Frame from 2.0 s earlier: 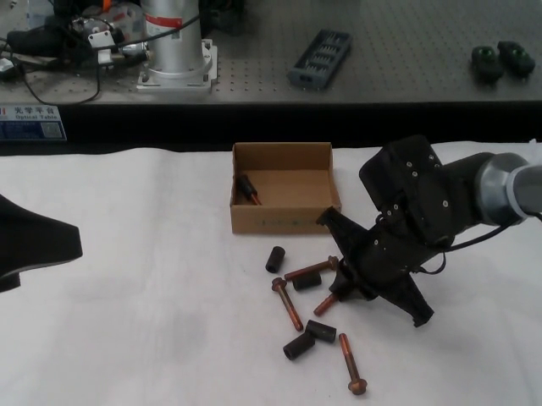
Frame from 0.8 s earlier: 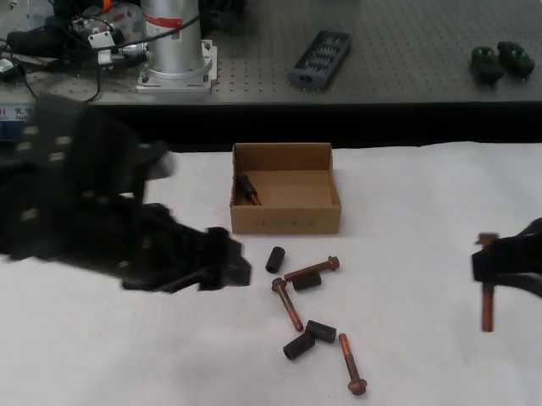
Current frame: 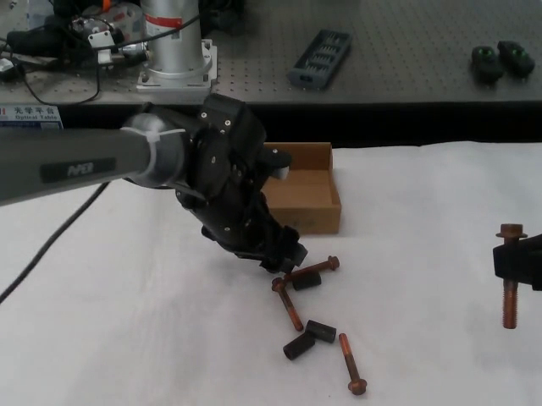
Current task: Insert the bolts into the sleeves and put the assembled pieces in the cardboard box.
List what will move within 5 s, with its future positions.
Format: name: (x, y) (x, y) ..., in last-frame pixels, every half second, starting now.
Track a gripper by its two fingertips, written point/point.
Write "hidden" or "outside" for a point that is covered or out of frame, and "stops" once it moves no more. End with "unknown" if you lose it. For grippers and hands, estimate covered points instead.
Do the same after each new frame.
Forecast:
copper bolt: (511, 273) (511, 273) (511, 273) (511, 273) (517, 269) (493, 248) (393, 163) (361, 121) (357, 120) (352, 112) (350, 112)
black sleeve: (275, 260) (275, 260) (275, 260) (275, 260) hidden hidden (287, 236) (296, 199) (307, 206) (333, 222) (328, 208)
left gripper: (288, 265)/(266, 259) (286, 264)/(266, 258) (285, 264)/(266, 257) (280, 268)/(265, 263) (253, 284)/(243, 277) (298, 230)/(287, 222) (288, 257)/(279, 248) (304, 226)/(294, 218) (314, 234)/(305, 225) (338, 253)/(328, 243) (336, 237)/(326, 228)
right gripper: (496, 263)/(501, 256) (496, 264)/(501, 257) (495, 264)/(500, 257) (495, 264)/(500, 257) (501, 261)/(506, 254) (478, 238)/(484, 233) (387, 149)/(392, 154) (357, 104)/(362, 113) (352, 103)/(358, 112) (348, 93)/(354, 103) (346, 93)/(352, 104)

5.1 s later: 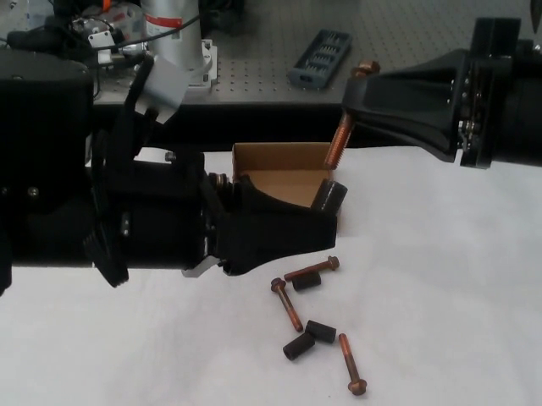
copper bolt: (350, 113) (352, 117) (348, 129) (343, 133) (327, 148) (326, 146) (325, 151) (319, 137) (308, 109) (297, 131) (287, 153)
black sleeve: (326, 204) (329, 194) (330, 184) (329, 179) (321, 174) (321, 173) (323, 174) (321, 140) (312, 93) (301, 121) (290, 148)
left gripper: (335, 232)/(324, 223) (338, 222)/(328, 214) (339, 210)/(328, 203) (339, 207)/(327, 200) (335, 205)/(323, 198) (336, 201)/(323, 195) (337, 203)/(325, 197) (335, 172)/(323, 165) (324, 123)/(312, 117) (309, 141)/(297, 135) (293, 158)/(281, 153)
right gripper: (346, 94)/(351, 104) (349, 98)/(355, 108) (344, 111)/(350, 120) (339, 116)/(345, 125) (320, 134)/(327, 141) (311, 121)/(326, 134) (306, 124)/(326, 136) (305, 187)/(318, 189) (329, 260)/(334, 254) (399, 265)/(405, 259) (470, 270)/(475, 265)

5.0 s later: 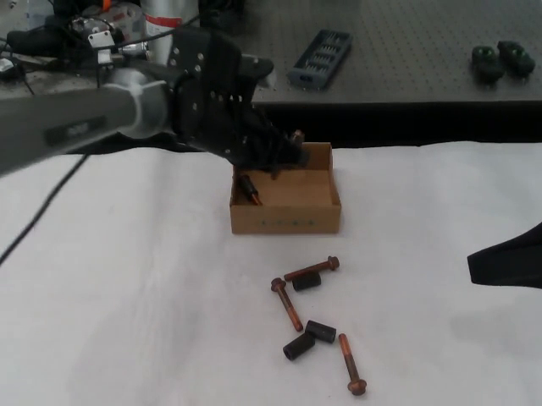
copper bolt: (287, 153) (284, 186) (283, 190) stops
black sleeve: (290, 148) (287, 182) (287, 188) stops
left gripper: (293, 158)/(281, 153) (290, 190)/(276, 184) (287, 185)/(261, 176) (252, 171)/(227, 161) (203, 221)/(179, 212) (154, 271)/(130, 262) (116, 307)/(93, 298) (123, 288)/(100, 280) (123, 288)/(100, 280) (124, 283)/(101, 276) (125, 277)/(102, 270)
right gripper: (470, 270)/(475, 265) (471, 270)/(476, 265) (471, 270)/(476, 265) (470, 269)/(473, 262) (464, 259)/(457, 246) (458, 249)/(442, 230) (437, 249)/(413, 225) (351, 289)/(330, 262) (315, 256)/(301, 230) (312, 251)/(298, 226) (317, 254)/(302, 229)

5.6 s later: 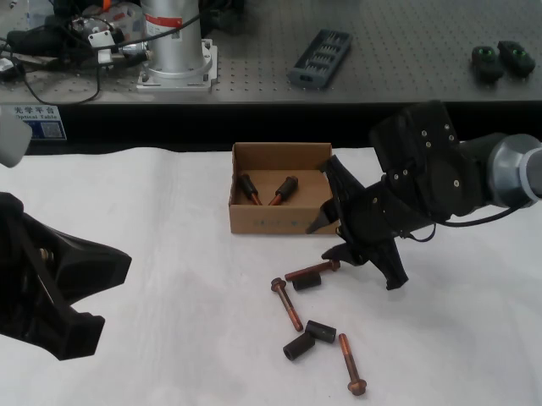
copper bolt: (315, 269) (315, 269) (315, 269) (315, 269) (315, 269) (314, 270) (322, 252) (342, 206) (410, 222) (478, 226) (506, 224)
left gripper: (127, 270)/(104, 264) (127, 270)/(104, 264) (127, 269)/(104, 263) (129, 266)/(106, 260) (132, 261)/(110, 255) (134, 255)/(111, 250) (135, 254)/(112, 249) (146, 258)/(126, 249) (193, 311)/(167, 288) (271, 309)/(246, 285) (310, 295)/(289, 274)
right gripper: (323, 256)/(307, 232) (332, 269)/(318, 250) (334, 269)/(320, 249) (326, 277)/(313, 257) (319, 279)/(308, 264) (315, 274)/(308, 265) (323, 254)/(318, 246) (340, 206)/(339, 197) (406, 218)/(409, 210) (474, 220)/(478, 214) (501, 217)/(506, 213)

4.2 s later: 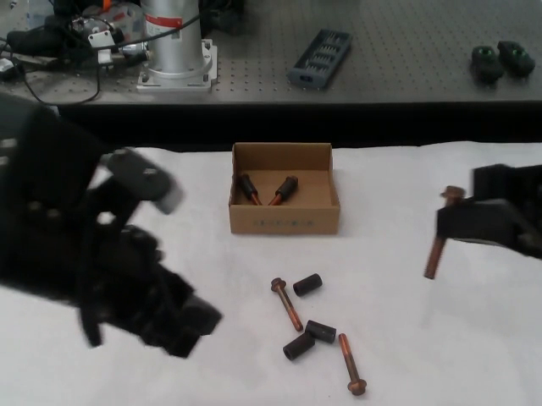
copper bolt: (443, 230) (502, 223) (508, 225) (512, 226) (512, 226) (512, 226) (507, 225) (466, 195) (417, 156) (385, 146) (366, 139)
black sleeve: (308, 285) (308, 285) hidden hidden hidden hidden hidden (321, 247) (328, 238) (331, 224) (332, 212)
left gripper: (215, 324)/(188, 299) (307, 299)/(285, 276) (311, 293)/(292, 273) (314, 290)/(296, 271) (312, 292)/(297, 275) (307, 293)/(297, 277) (305, 279)/(295, 264) (324, 262)/(310, 246) (337, 256)/(321, 238) (341, 243)/(325, 227) (344, 231)/(327, 215)
right gripper: (439, 225)/(443, 217) (497, 217)/(502, 212) (503, 218)/(508, 213) (508, 219)/(513, 214) (508, 219)/(513, 214) (508, 219)/(513, 214) (503, 218)/(508, 213) (462, 188)/(467, 188) (415, 149)/(420, 155) (383, 137)/(388, 145) (364, 130)/(369, 138)

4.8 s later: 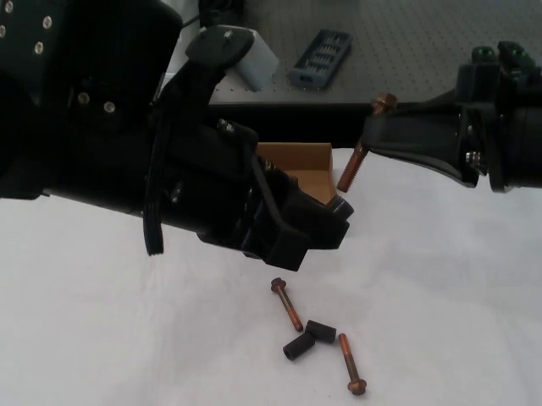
copper bolt: (366, 140) (366, 138) (366, 136) (365, 136) (358, 147) (356, 151) (345, 152) (325, 158) (307, 170) (289, 183) (284, 193)
black sleeve: (332, 217) (333, 204) (334, 192) (336, 181) (340, 174) (343, 169) (343, 154) (334, 145) (314, 160) (294, 175) (288, 189)
left gripper: (343, 236)/(327, 220) (344, 224)/(328, 208) (346, 211)/(329, 196) (348, 200)/(331, 185) (353, 193)/(336, 179) (356, 188)/(339, 174) (355, 172)/(338, 158) (344, 161)/(328, 149) (321, 173)/(307, 163) (298, 185)/(285, 177) (293, 193)/(267, 184)
right gripper: (363, 130)/(368, 139) (364, 128)/(369, 137) (365, 127)/(370, 136) (364, 127)/(370, 136) (361, 138)/(366, 146) (360, 143)/(366, 152) (354, 143)/(365, 163) (365, 146)/(379, 173) (409, 156)/(419, 174) (454, 166)/(459, 175) (471, 170)/(475, 175)

